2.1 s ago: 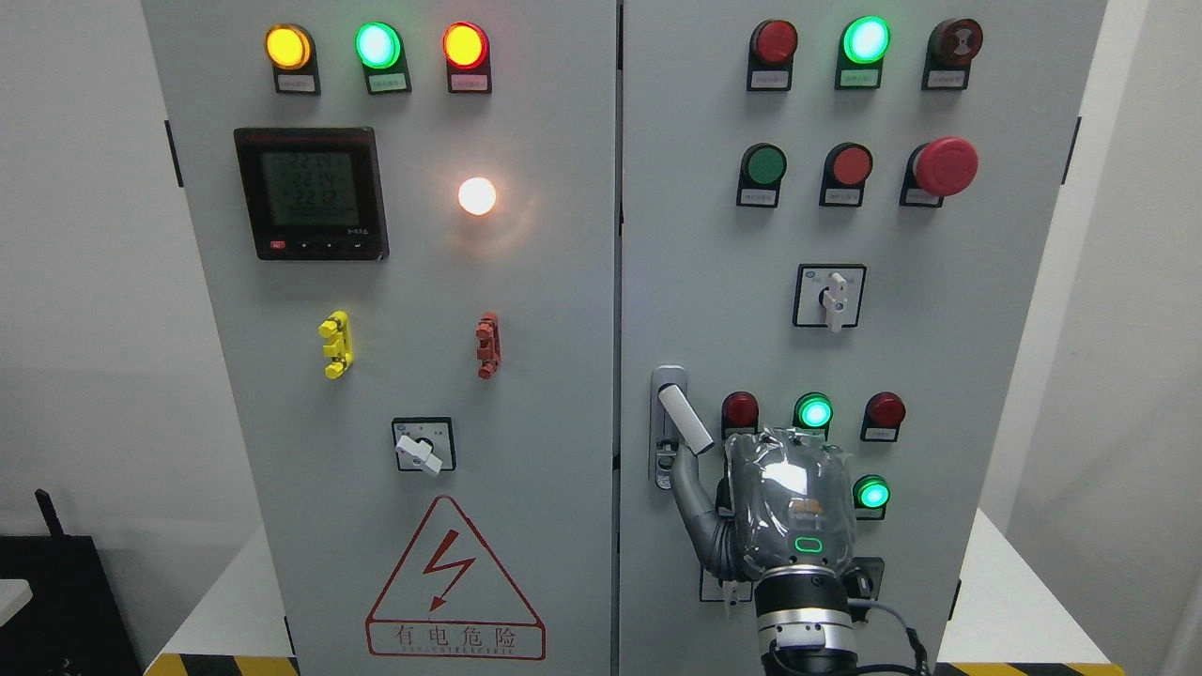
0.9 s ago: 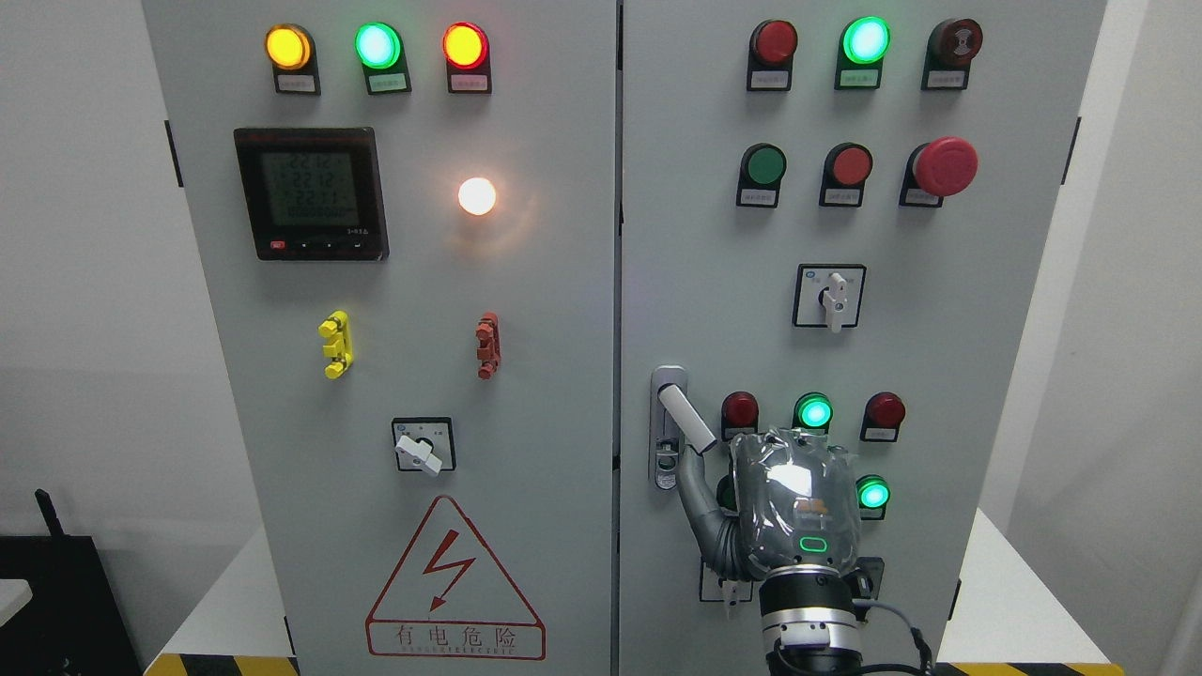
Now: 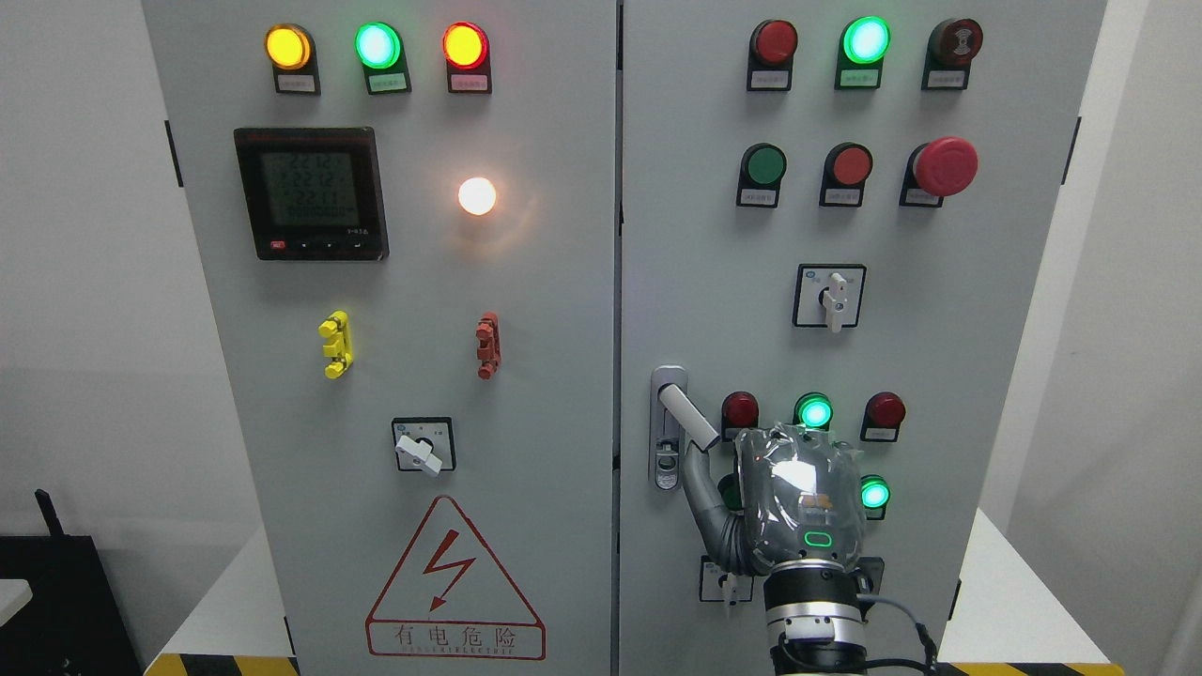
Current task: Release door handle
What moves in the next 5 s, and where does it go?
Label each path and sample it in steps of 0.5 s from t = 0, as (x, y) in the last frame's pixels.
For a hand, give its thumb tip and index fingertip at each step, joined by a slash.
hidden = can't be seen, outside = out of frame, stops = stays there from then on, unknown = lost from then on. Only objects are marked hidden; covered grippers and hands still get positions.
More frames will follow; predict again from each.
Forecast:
five-fingered robot hand: (695, 449)/(742, 434) (698, 444)/(746, 431) (701, 439)/(750, 428) (702, 438)/(751, 425) (705, 435)/(754, 422) (707, 432)/(756, 419) (708, 429)/(757, 416) (708, 428)/(757, 415) (708, 429)/(757, 420) (711, 442)/(759, 435) (717, 464)/(761, 461)

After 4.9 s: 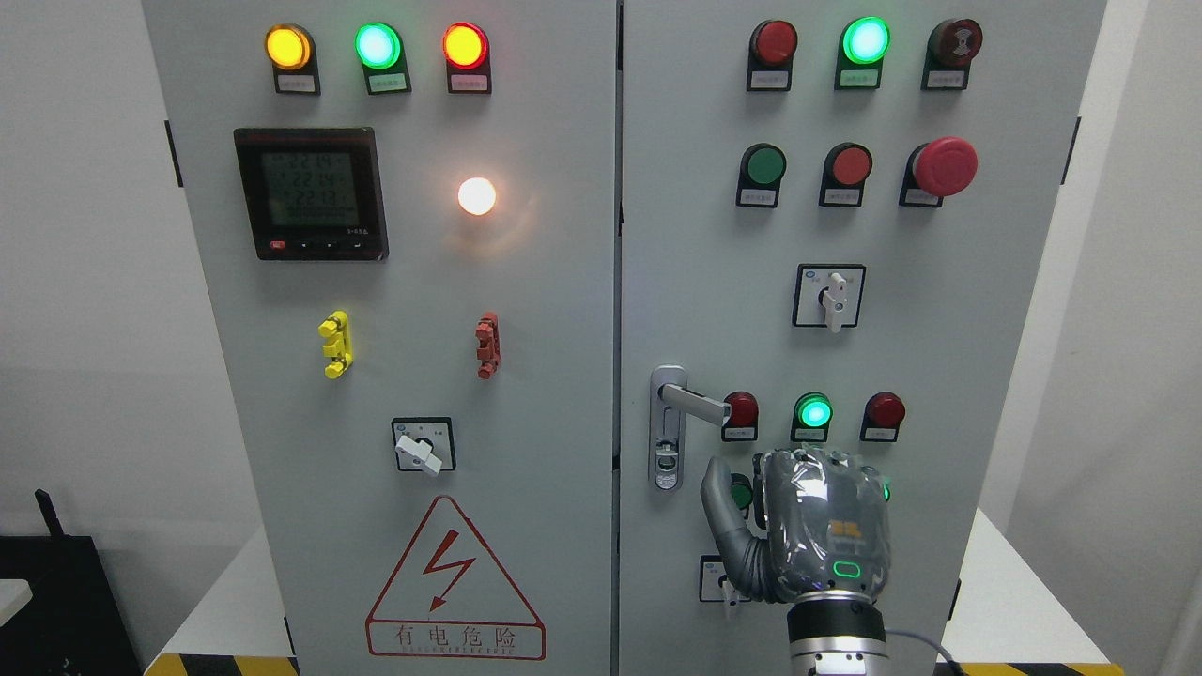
five-fingered robot hand: (716, 460)/(761, 458) (721, 479)/(764, 475) (747, 488)/(791, 488) (772, 501)/(823, 490) (791, 500)/(828, 469) (809, 499)/(833, 449) (831, 496)/(842, 430) (859, 486)/(863, 418) (836, 460)/(848, 405) (805, 441)/(826, 397) (785, 451)/(807, 411)

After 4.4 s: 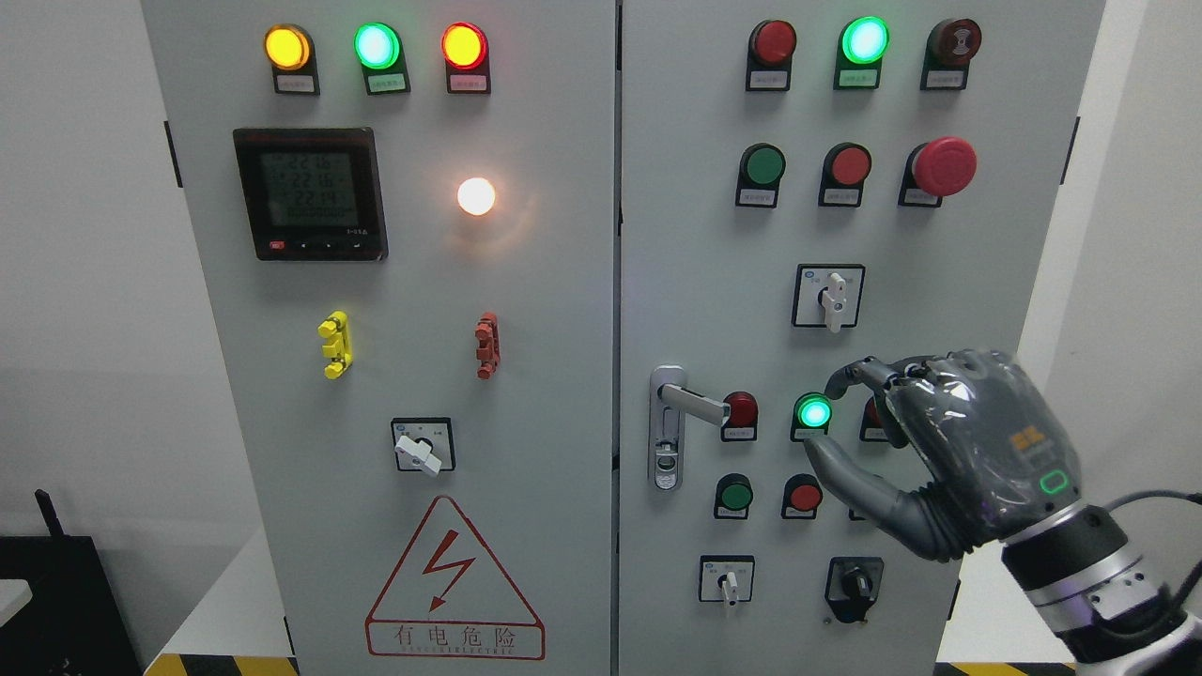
five-fingered robot hand: (809, 439)/(830, 394) (789, 449)/(811, 409) (768, 460)/(791, 423) (753, 459)/(777, 428) (748, 441)/(772, 419) (738, 424)/(764, 403) (727, 413)/(754, 393) (716, 403)/(742, 384) (704, 393)/(731, 376) stops

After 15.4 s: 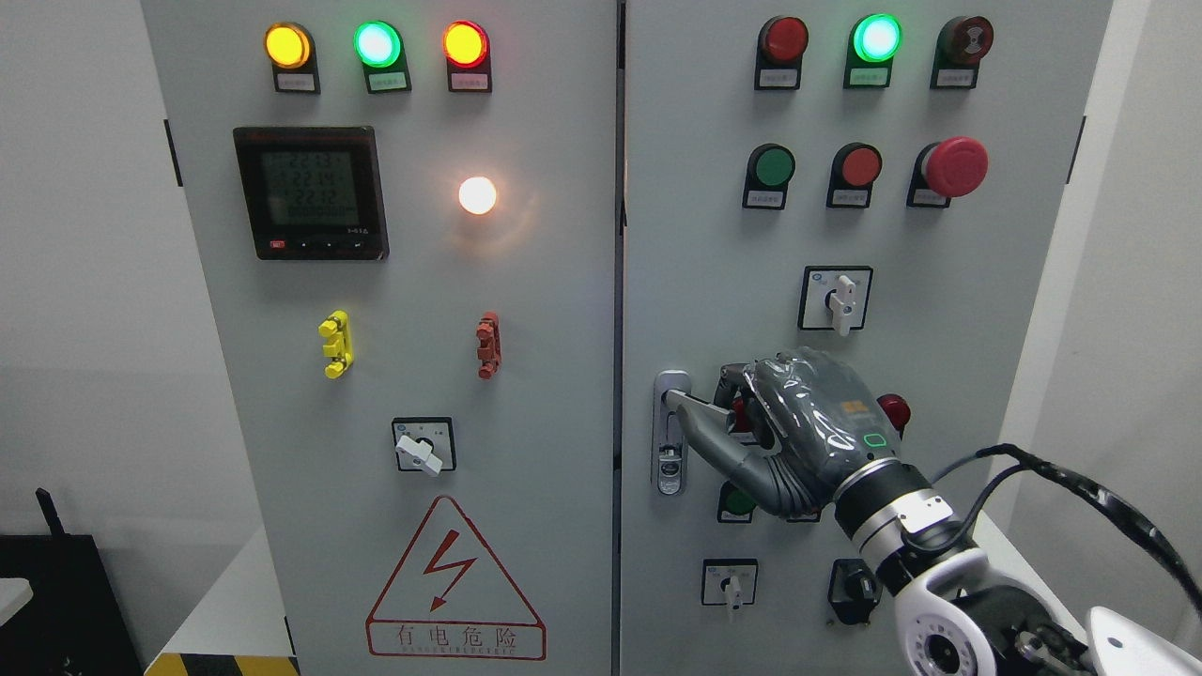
silver lever door handle: (699, 409) (701, 413) (704, 417) (706, 417) (706, 417) (708, 418) (712, 421) (718, 429) (731, 443) (747, 458) (759, 468)
grey cabinet door with push buttons: (847, 336) (845, 338) (849, 340) (849, 340) (849, 340) (850, 341) (851, 342) (854, 344) (861, 348) (870, 352) (877, 355)
five-fingered robot hand: (680, 409)/(716, 407) (680, 407)/(721, 407) (682, 406)/(723, 409) (682, 402)/(723, 411) (685, 393)/(725, 411) (685, 381)/(720, 396) (679, 364)/(713, 376) (668, 343)/(699, 350) (671, 321)/(697, 321) (678, 322)/(704, 314) (682, 330)/(710, 315)

